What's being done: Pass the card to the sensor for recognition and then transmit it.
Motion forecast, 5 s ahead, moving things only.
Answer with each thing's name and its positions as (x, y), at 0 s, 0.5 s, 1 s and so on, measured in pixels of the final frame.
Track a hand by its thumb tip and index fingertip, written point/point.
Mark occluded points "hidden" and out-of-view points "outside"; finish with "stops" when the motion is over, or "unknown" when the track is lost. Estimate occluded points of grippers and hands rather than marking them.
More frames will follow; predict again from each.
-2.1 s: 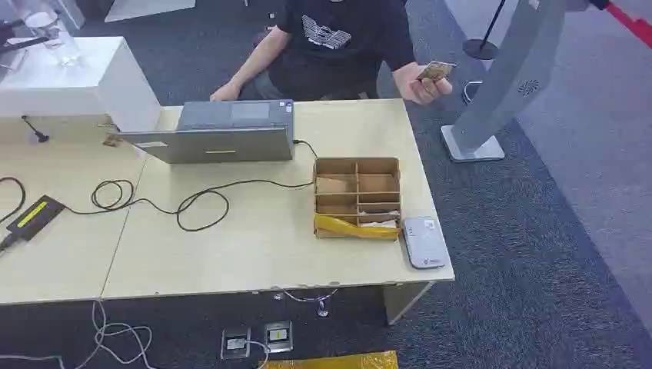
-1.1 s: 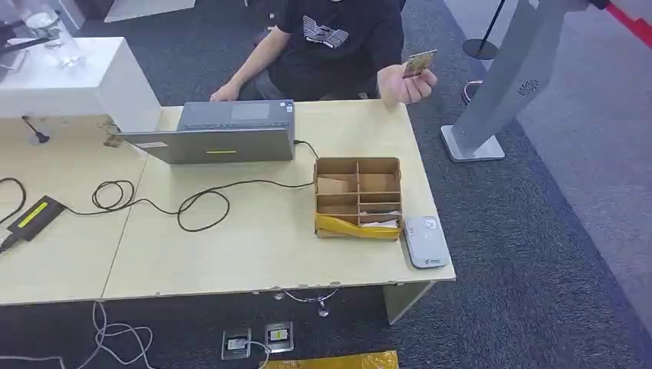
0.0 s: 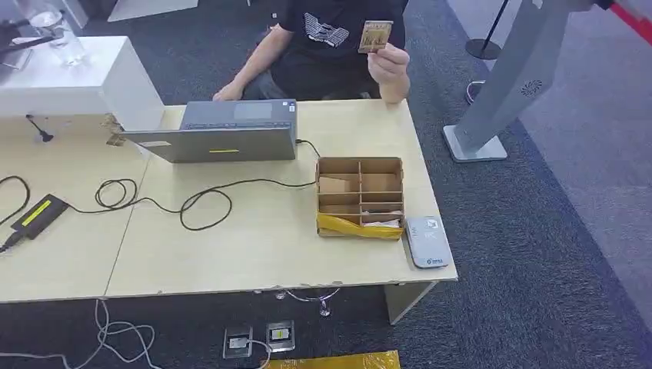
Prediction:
gold printed card: (375, 37) (402, 42) (430, 47) (457, 52) (489, 89) hidden (519, 107) (510, 128) (491, 156) (472, 184) (446, 206)
human hand on the left: (231, 103)/(215, 103) (237, 105)/(221, 107) (242, 108)/(227, 110) (248, 110)/(233, 114) stops
human hand on the right: (385, 46)/(377, 51) (404, 49)/(403, 55) (424, 53)/(429, 59) (443, 56)/(454, 63) (483, 88)/(486, 96) (503, 102)/(503, 113) (465, 89)/(459, 98) (414, 68)/(407, 76) (371, 46)/(366, 56) (328, 25)/(326, 36) (331, 7)/(328, 17)
silver robot hand: outside outside outside (570, 56)/(578, 8) (543, 83)/(553, 43) (529, 99)/(533, 76) (527, 108)/(524, 98) (514, 127)/(512, 117) (495, 153)/(493, 143) (476, 178)/(474, 169) (451, 201)/(447, 193)

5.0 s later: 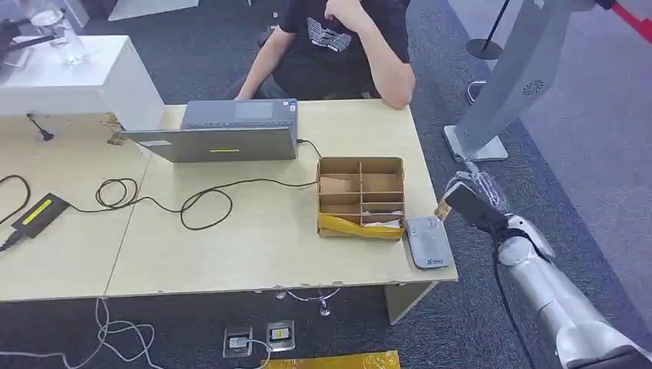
gold printed card: (446, 206) (433, 224) (443, 226) (445, 237) (448, 242) (460, 230) (454, 196) (422, 130) (386, 108) (362, 104) (342, 101)
human hand on the right: (331, 7)/(328, 17) (335, 1)/(333, 11) (336, 0)/(334, 10) (334, 2)/(332, 12) (334, 2)/(332, 12) (334, 3)/(332, 13) (343, 25)/(346, 36) (364, 79)/(380, 92) (342, 107)/(367, 117) (334, 104)/(352, 110) (332, 95)/(339, 96)
silver robot hand: (451, 201)/(447, 193) (439, 218)/(434, 211) (448, 220)/(444, 213) (450, 231)/(446, 223) (455, 235)/(449, 227) (466, 223)/(460, 215) (460, 189)/(453, 180) (427, 120)/(419, 110) (389, 103)/(381, 91) (383, 107)/(375, 86) (386, 113)/(379, 82)

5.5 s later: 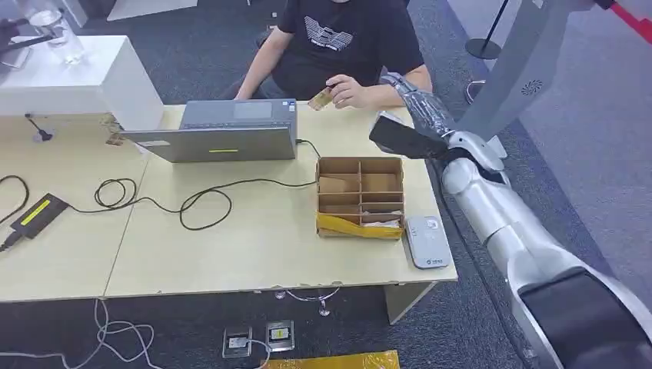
gold printed card: (322, 99) (328, 112) (335, 116) (338, 115) (339, 116) (339, 116) (339, 116) (339, 116) (339, 112) stops
human hand on the right: (329, 87)/(327, 83) (334, 107)/(334, 112) (336, 114)/(337, 123) (335, 112)/(334, 121) (335, 112)/(334, 121) (335, 112)/(333, 121) (335, 112)/(333, 122) (334, 113)/(332, 122) (335, 109)/(333, 118) stops
silver robot hand: (389, 119)/(382, 77) (417, 149)/(422, 106) (422, 172)/(429, 129) (424, 180)/(432, 139) (439, 174)/(445, 136) (454, 154)/(458, 121) (456, 162)/(460, 125) (452, 193)/(455, 147) (425, 214)/(430, 162) (394, 232)/(400, 177) (373, 245)/(375, 189)

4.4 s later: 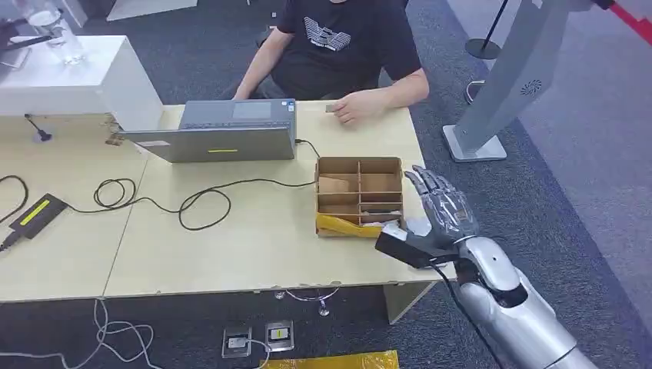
silver robot hand: (399, 228)/(405, 173) (374, 245)/(376, 190) (369, 246)/(370, 189) (370, 243)/(370, 189) (369, 242)/(368, 187) (373, 237)/(368, 181) (378, 234)/(374, 179) (383, 234)/(381, 179) (382, 233)/(380, 184) (381, 227)/(376, 191) (390, 212)/(388, 197)

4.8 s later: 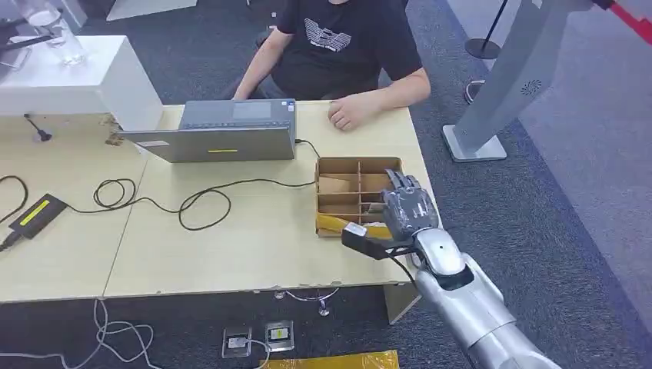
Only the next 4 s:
pale beige card: (381, 209) (385, 206) (389, 202) (401, 185) (419, 154) (438, 121) (438, 114) (381, 104) (338, 103)
human hand on the right: (331, 106)/(329, 116) (330, 102)/(327, 116) (330, 104)/(327, 117) (330, 107)/(327, 117) (350, 104)/(357, 115) (374, 100)/(395, 112) (399, 107)/(421, 117) (371, 100)/(383, 106) (342, 99)/(342, 102)
silver robot hand: (386, 215)/(384, 199) (396, 208)/(393, 195) (399, 201)/(395, 190) (407, 181)/(403, 171) (426, 151)/(425, 139) (447, 119)/(450, 106) (447, 113)/(452, 99) (438, 125)/(453, 84) (465, 125)/(487, 73)

